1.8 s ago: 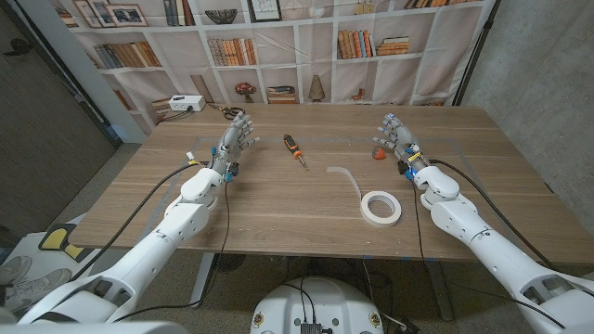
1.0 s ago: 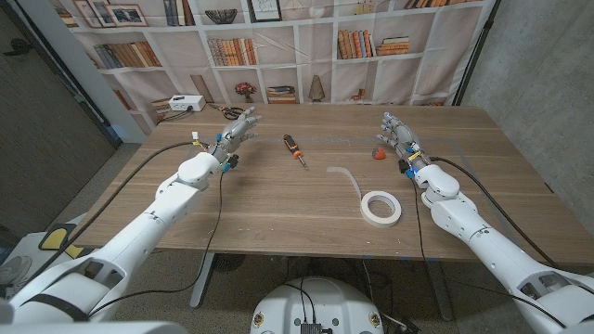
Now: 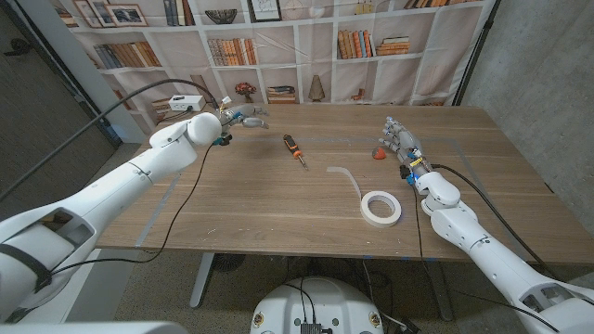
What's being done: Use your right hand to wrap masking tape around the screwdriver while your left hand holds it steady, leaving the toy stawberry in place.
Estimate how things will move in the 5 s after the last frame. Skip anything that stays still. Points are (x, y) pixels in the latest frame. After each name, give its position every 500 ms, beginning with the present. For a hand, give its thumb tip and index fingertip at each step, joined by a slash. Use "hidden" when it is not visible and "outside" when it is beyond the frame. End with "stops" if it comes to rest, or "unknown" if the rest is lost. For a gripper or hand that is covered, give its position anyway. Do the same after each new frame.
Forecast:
orange and black screwdriver: (294, 149) (294, 149) (294, 149) (294, 149) (294, 149) (294, 149) (295, 149) (300, 148) (303, 146) (306, 141) (308, 136)
left robot hand: (267, 127)/(268, 114) (265, 128)/(272, 114) (267, 133)/(278, 116) (270, 137)/(286, 120) (275, 142)/(294, 128) (282, 147)/(300, 137) (287, 151)/(303, 145) (290, 151)/(303, 143) (293, 149)/(303, 139) (295, 145)/(305, 135) (297, 141)/(306, 131)
right robot hand: (379, 140)/(383, 130) (380, 142)/(384, 132) (381, 145)/(386, 135) (380, 148)/(385, 138) (378, 149)/(382, 139) stops

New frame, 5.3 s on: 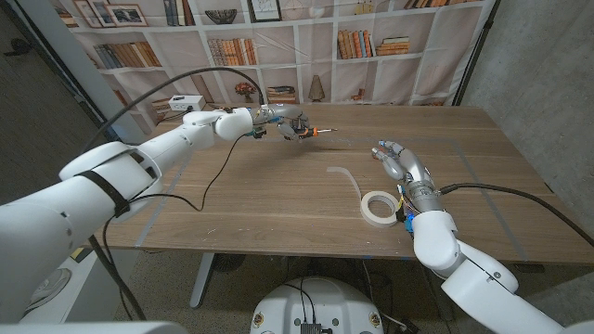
white masking tape roll: (381, 209) (381, 209) (381, 209) (381, 209) (381, 209) (381, 209) (381, 207) (383, 205) (385, 201) (386, 193) (382, 182)
right robot hand: (372, 150)/(379, 142) (361, 166)/(371, 159) (353, 186)/(366, 179) (352, 205)/(364, 194) (362, 212)/(375, 198) (366, 216)/(377, 201) (366, 216)/(375, 201) (369, 215)/(376, 198) (373, 208)/(379, 193) (377, 196)/(381, 185) (381, 186)/(373, 177)

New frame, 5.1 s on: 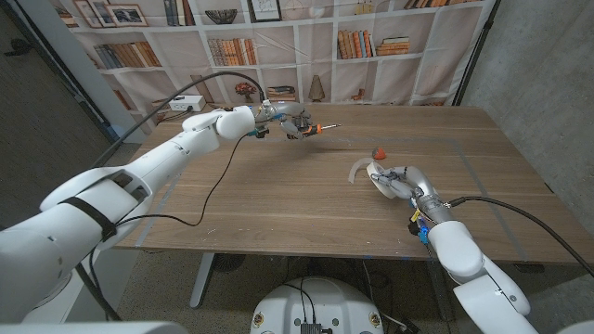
orange and black screwdriver: (312, 131) (312, 132) (314, 136) (319, 139) (331, 142) (340, 145) (344, 146) (343, 144) (343, 140) stops
white masking tape roll: (381, 181) (386, 159) (395, 135) (397, 116) (387, 111) (380, 112) (377, 116) (381, 121) (383, 129) (380, 131) (375, 131)
left robot hand: (302, 138)/(310, 127) (303, 140)/(311, 129) (307, 144)/(315, 133) (313, 148)/(321, 137) (324, 152)/(331, 141) (333, 155)/(339, 144) (338, 156)/(344, 144) (336, 154)/(343, 142) (335, 150)/(341, 139) stops
right robot hand: (381, 185)/(372, 176) (392, 162)/(382, 152) (406, 141)/(397, 127) (411, 125)/(404, 108) (402, 118)/(393, 103) (395, 120)/(385, 105) (393, 123)/(382, 108) (395, 129)/(385, 115) (397, 136)/(386, 122) (394, 137)/(383, 122) (389, 136)/(377, 122)

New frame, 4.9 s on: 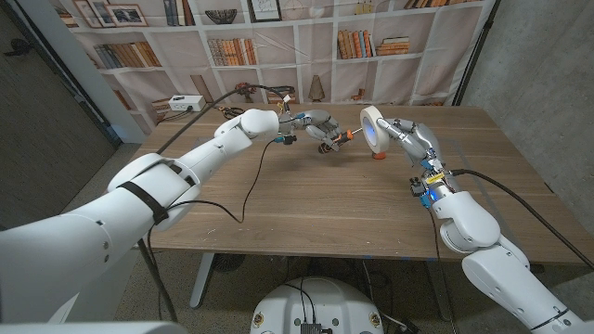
white masking tape roll: (375, 130) (374, 133) (374, 133) (371, 126) (367, 119) (364, 113) (365, 115) (373, 125) (377, 133) (380, 136) (382, 139)
left robot hand: (338, 148)/(342, 137) (338, 141)/(342, 129) (340, 138)/(341, 127) (338, 143)/(340, 131) (336, 149)/(339, 136) (335, 153)/(339, 140) (338, 150)/(341, 138) (337, 147)/(340, 135) (337, 144)/(339, 133) (338, 140)/(338, 136) (338, 136)/(337, 139)
right robot hand: (390, 135)/(378, 121) (388, 138)/(376, 125) (388, 137)/(376, 124) (385, 131)/(373, 118) (381, 124)/(369, 112) (378, 118)/(366, 106) (379, 119)/(367, 108) (386, 128)/(373, 118) (389, 138)/(377, 128) (392, 140)/(379, 130) (394, 142)/(381, 132)

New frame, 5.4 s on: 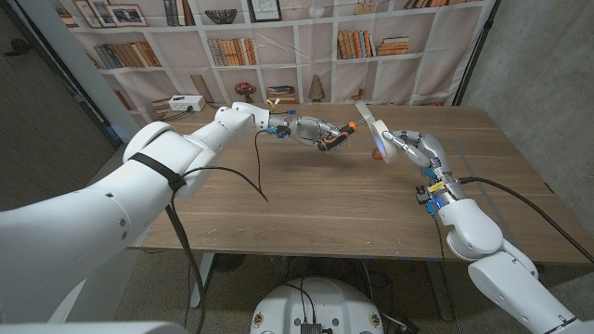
orange and black screwdriver: (345, 132) (347, 131) (348, 132) (342, 140) (339, 146) (341, 146) (343, 145) (344, 141) (342, 140) (341, 139) (334, 149)
white masking tape roll: (383, 141) (386, 144) (389, 147) (405, 135) (406, 128) (391, 129) (375, 130) (370, 139) (373, 144) (376, 145) (379, 146)
left robot hand: (339, 134)/(336, 141) (340, 133)/(338, 141) (341, 133)/(339, 142) (335, 141)/(334, 148) (333, 149)/(332, 152) (334, 149)/(334, 149) (336, 148)/(337, 146) (337, 144)/(337, 144) (334, 143)/(335, 143) (332, 141)/(333, 144) (329, 153)/(329, 150)
right robot hand: (395, 143)/(383, 134) (397, 145)/(385, 136) (400, 148)/(387, 137) (415, 137)/(403, 126) (418, 132)/(407, 120) (404, 134)/(393, 121) (391, 135)/(380, 122) (384, 142)/(370, 131) (386, 146)/(371, 136) (388, 147)/(373, 137) (391, 148)/(376, 137)

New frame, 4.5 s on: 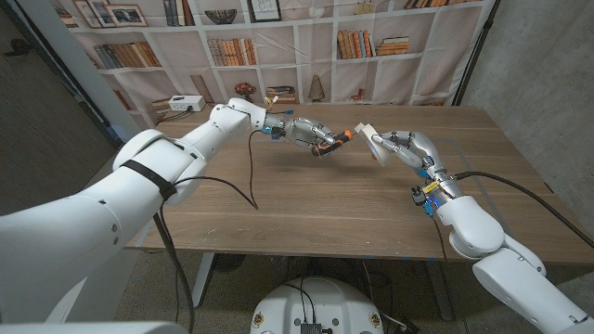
orange and black screwdriver: (341, 139) (334, 149) (338, 147) (336, 148) (336, 147) (337, 145) (338, 143) (341, 141) (338, 145) stops
left robot hand: (332, 141)/(333, 144) (329, 153)/(329, 150) (332, 151)/(333, 147) (330, 154)/(331, 148) (331, 152)/(332, 147) (331, 150)/(333, 146) (333, 148)/(334, 144) (335, 146)/(336, 143) (332, 150)/(334, 145) stops

